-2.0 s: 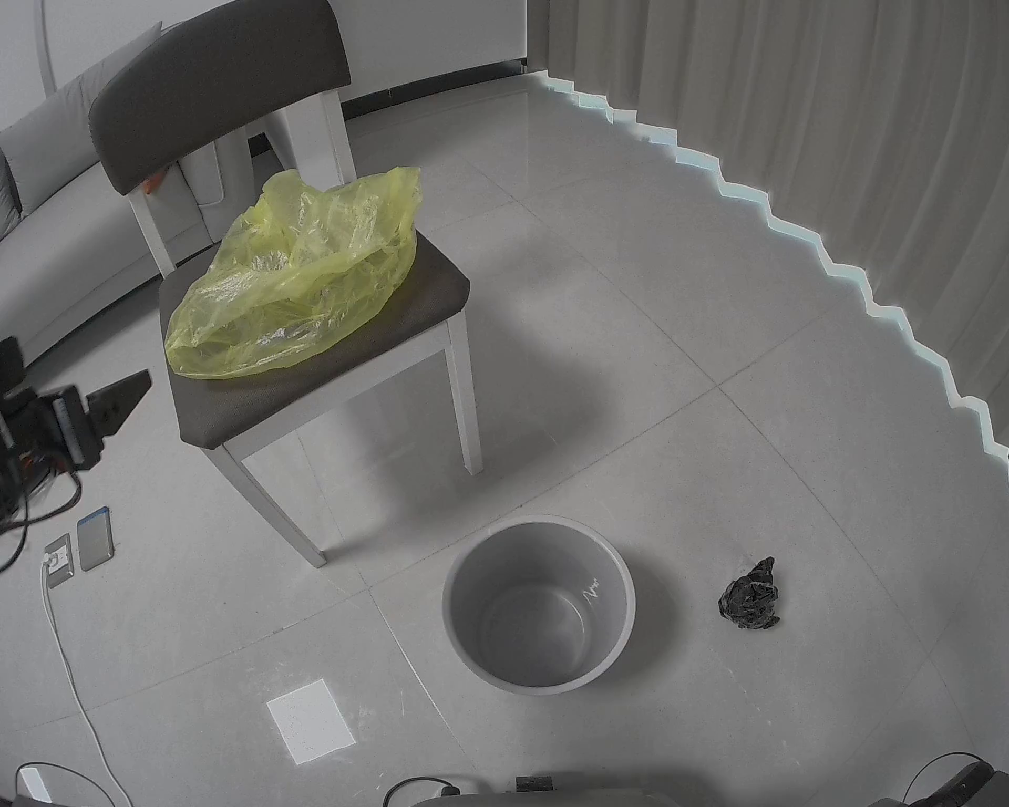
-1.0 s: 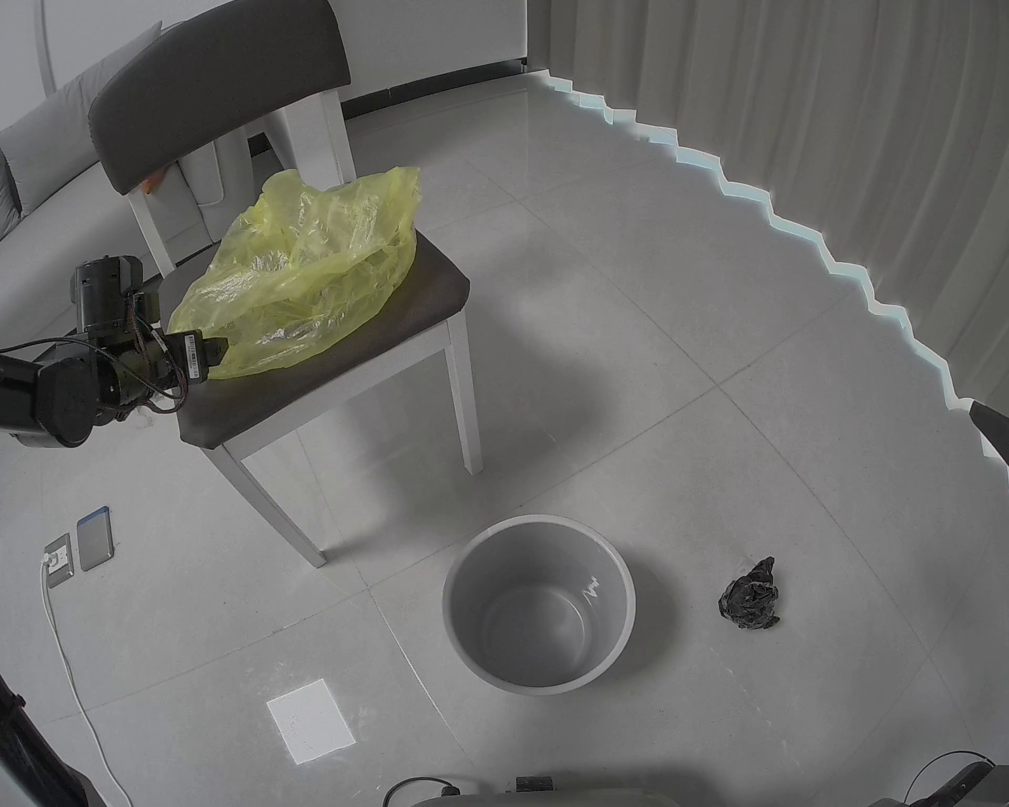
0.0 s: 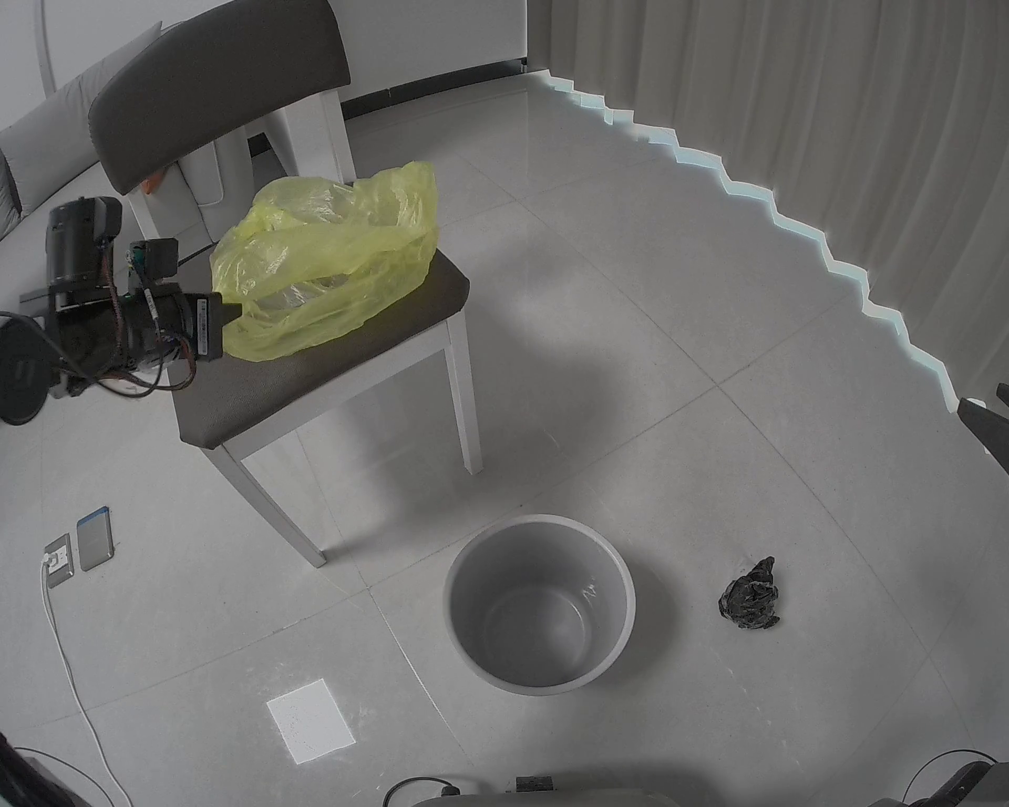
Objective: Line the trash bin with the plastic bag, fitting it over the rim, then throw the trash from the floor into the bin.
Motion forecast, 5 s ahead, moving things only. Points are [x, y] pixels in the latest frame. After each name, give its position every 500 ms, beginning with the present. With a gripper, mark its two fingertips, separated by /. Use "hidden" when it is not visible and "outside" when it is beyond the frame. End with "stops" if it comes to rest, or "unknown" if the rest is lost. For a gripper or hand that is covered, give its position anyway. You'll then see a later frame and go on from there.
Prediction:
yellow plastic bag: [325, 260] [354, 344] [402, 410] [465, 426] [511, 407] [501, 451] [514, 408] [511, 399] [531, 398] [555, 400] [564, 407]
robot's left gripper: [237, 314]/[240, 315] [298, 247]/[301, 251] [336, 366]/[339, 373] [403, 378]/[406, 386] [437, 378]/[440, 387] [436, 348]/[440, 355] [426, 333]/[430, 341] [435, 292]/[439, 299] [452, 248]/[457, 255] [447, 283]/[452, 291] [438, 284]/[442, 291]
robot's right gripper: [965, 401]/[1000, 389] [916, 383]/[955, 365] [824, 350]/[872, 336] [747, 323]/[804, 323] [649, 335]/[711, 333] [647, 416]/[708, 404] [649, 435]/[710, 416] [642, 466]/[703, 446] [627, 496]/[685, 474] [652, 498]/[709, 475] [689, 505]/[711, 494]

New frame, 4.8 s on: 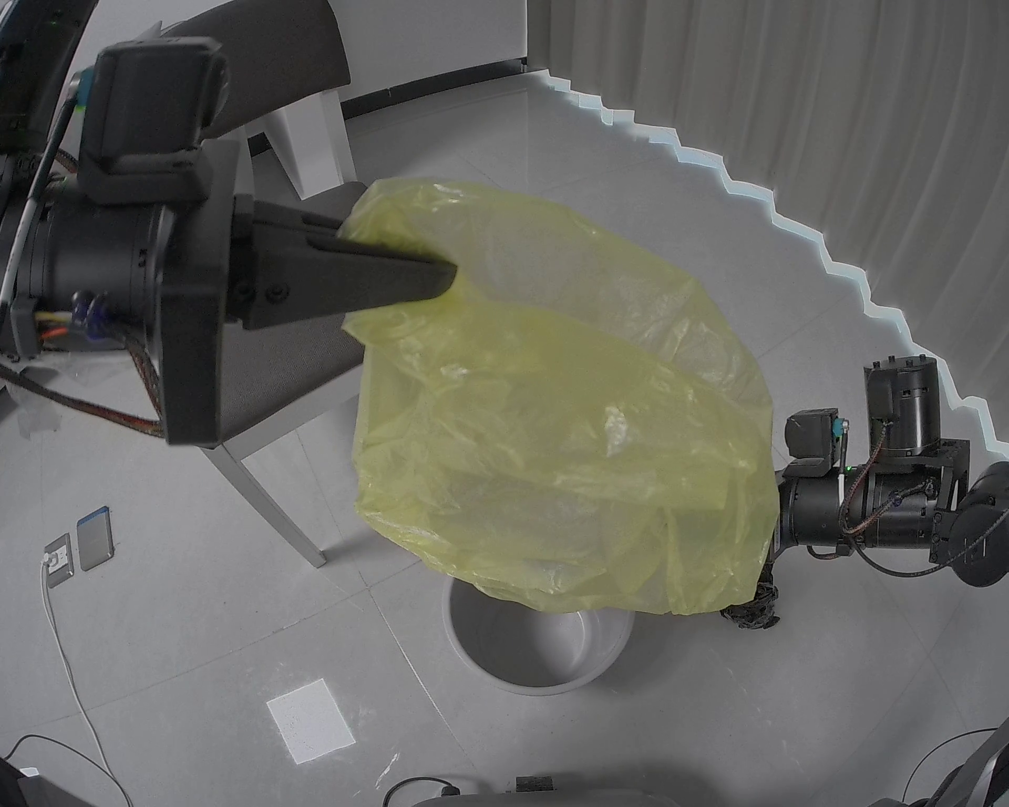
yellow plastic bag: [564, 400] [563, 417] [564, 445] [574, 512] [557, 550] [545, 567] [537, 571] [534, 583] [537, 600] [541, 616] [535, 616]
robot's left gripper: [443, 277]/[447, 284] [438, 312]/[442, 318] [454, 351]/[459, 353] [465, 497]/[470, 498] [454, 554]/[458, 555] [422, 578]/[426, 579] [420, 568]/[423, 568] [440, 591]/[443, 592] [406, 619]/[409, 619] stops
robot's right gripper: [665, 515]/[720, 487] [705, 500]/[708, 498] [694, 512]/[697, 511] [681, 543]/[684, 542] [662, 564]/[665, 563] [652, 557]/[654, 556] [646, 559]/[648, 558] [615, 583]/[618, 582] [682, 596]/[685, 595] [673, 606]/[706, 593] [633, 628]/[689, 589]

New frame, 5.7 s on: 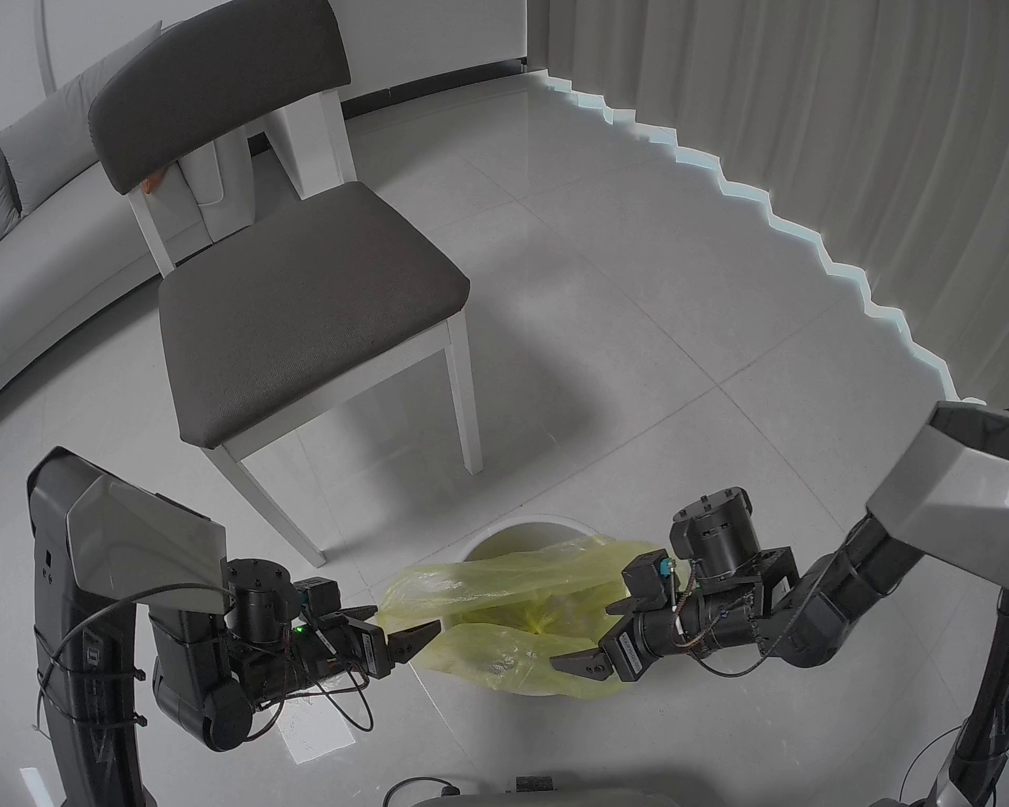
robot's left gripper: [378, 613]/[438, 631] [379, 609]/[440, 628] [389, 608]/[451, 628] [394, 600]/[456, 620] [387, 583]/[450, 603] [381, 577]/[445, 598] [375, 577]/[440, 597] [369, 570]/[434, 590] [369, 571]/[434, 590] [359, 581]/[424, 599] [362, 578]/[426, 593]
robot's right gripper: [555, 659]/[609, 611] [553, 678]/[594, 639] [563, 711]/[566, 708] [562, 716]/[565, 713] [551, 731]/[600, 672] [570, 653]/[624, 591] [574, 590]/[615, 520] [578, 576]/[610, 526] [598, 509]/[600, 506] [583, 493]/[586, 489] [576, 500]/[628, 454]

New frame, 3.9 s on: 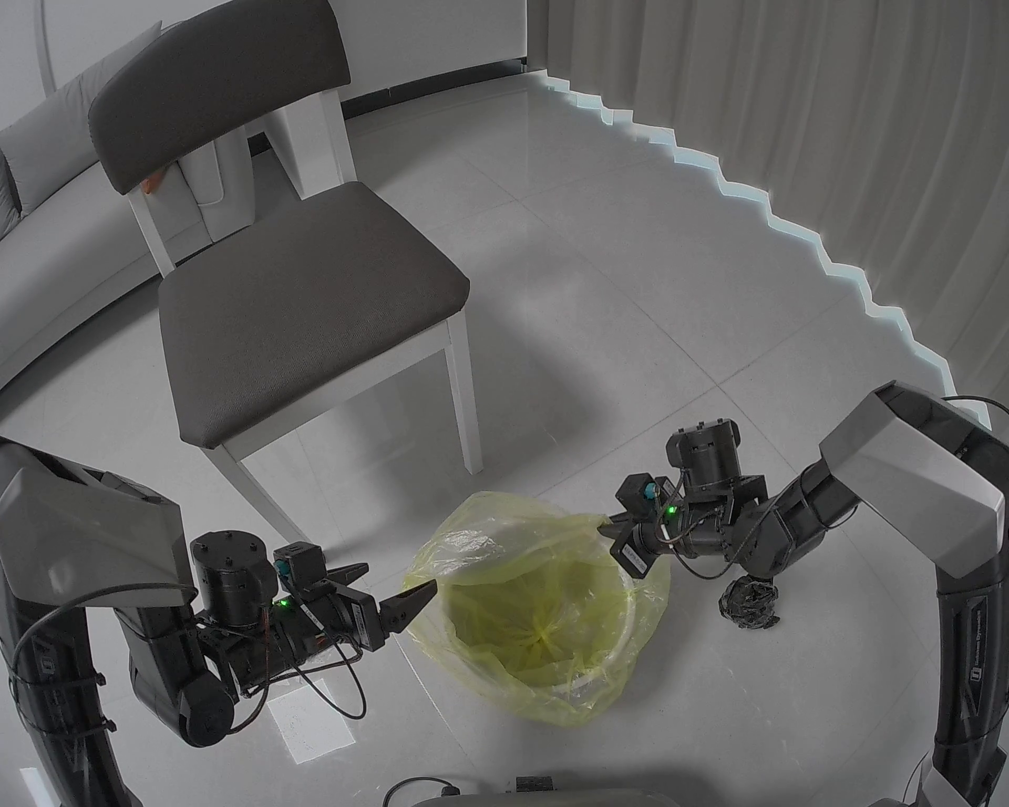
robot's left gripper: [369, 570]/[434, 590] [360, 580]/[425, 599] [361, 580]/[425, 597] [368, 577]/[430, 589] [399, 576]/[422, 580] [413, 575]/[416, 575] [415, 578]/[418, 579] [425, 596]/[428, 596] [423, 590]/[425, 591] [392, 584]/[449, 594] [369, 592]/[426, 600]
robot's right gripper: [601, 527]/[603, 524] [583, 490]/[586, 487] [566, 503]/[617, 457] [632, 565]/[685, 523] [632, 569]/[687, 531] [645, 560]/[652, 556] [644, 571]/[646, 569] [640, 587]/[642, 586] [639, 601]/[671, 579] [621, 594]/[674, 551] [535, 640]/[588, 585]

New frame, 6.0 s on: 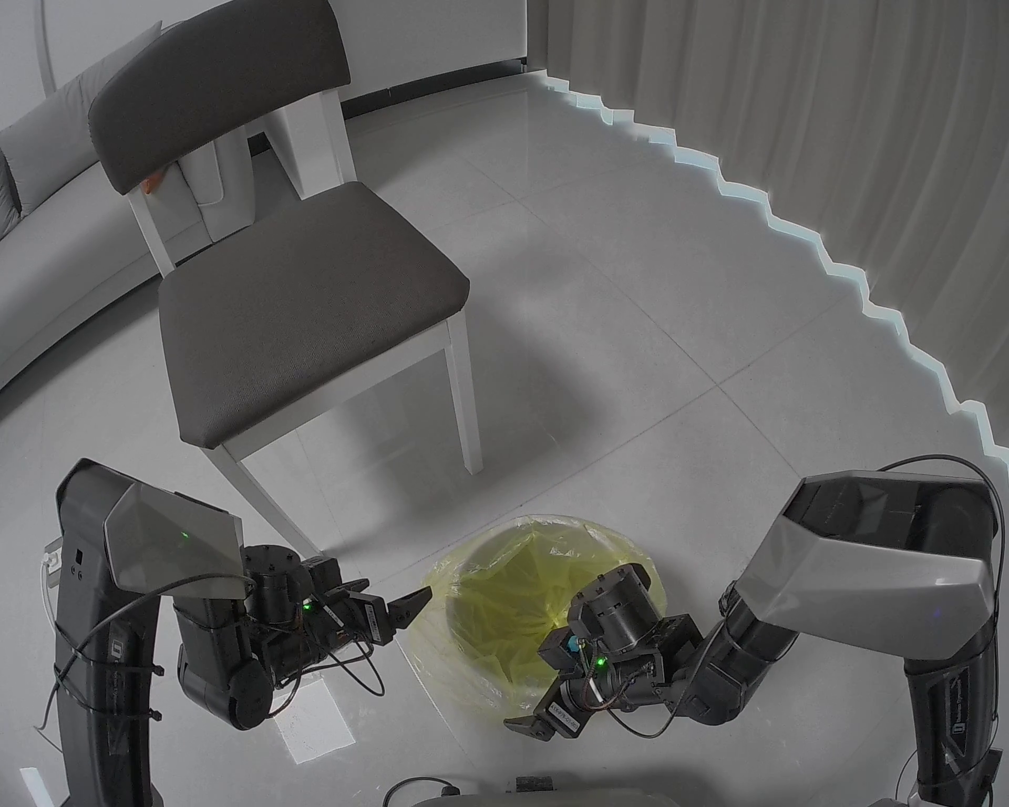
crumpled black and white trash: [750, 594] [750, 594] [750, 594] [750, 594] [750, 594] [750, 594] [750, 594] [749, 604] [738, 608] [721, 531] [629, 569]
robot's left gripper: [370, 586]/[430, 596] [379, 589]/[439, 600] [383, 589]/[444, 602] [382, 585]/[443, 598] [380, 580]/[442, 593] [380, 580]/[442, 593] [386, 584]/[449, 598] [385, 586]/[448, 600] [386, 588]/[449, 601] [378, 574]/[443, 588] [356, 566]/[423, 579]
robot's right gripper: [507, 719]/[553, 659] [505, 727]/[549, 669] [526, 700]/[576, 636] [679, 600]/[732, 558] [741, 596]/[789, 561] [737, 590]/[782, 557] [736, 587]/[779, 554] [758, 583]/[760, 581] [771, 575]/[774, 573] [747, 506]/[750, 503] [639, 507]/[642, 502]

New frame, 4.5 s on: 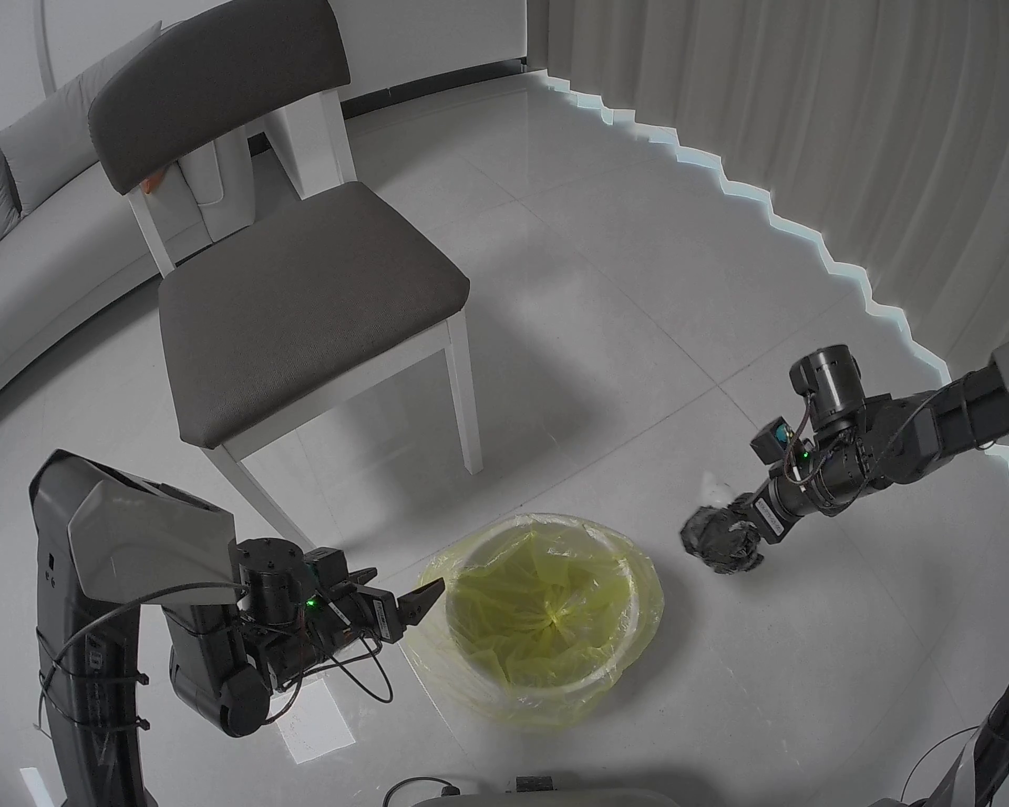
crumpled black and white trash: [721, 531] [629, 569] [553, 606] [542, 640] stops
robot's left gripper: [378, 574]/[443, 588] [356, 566]/[423, 579] [347, 563]/[414, 574] [341, 562]/[408, 571] [344, 566]/[409, 574] [367, 579]/[432, 590] [362, 587]/[424, 608] [366, 598]/[425, 622] [401, 580]/[459, 604] [369, 577]/[429, 600] [359, 576]/[420, 597]
robot's right gripper: [747, 506]/[750, 503] [639, 507]/[642, 502] [558, 588]/[560, 583] [550, 613]/[552, 609] [546, 607]/[556, 592] [551, 606]/[598, 545] [640, 579]/[690, 520] [642, 570]/[692, 511] [650, 571]/[700, 515] [658, 577]/[706, 532] [640, 595]/[685, 553]

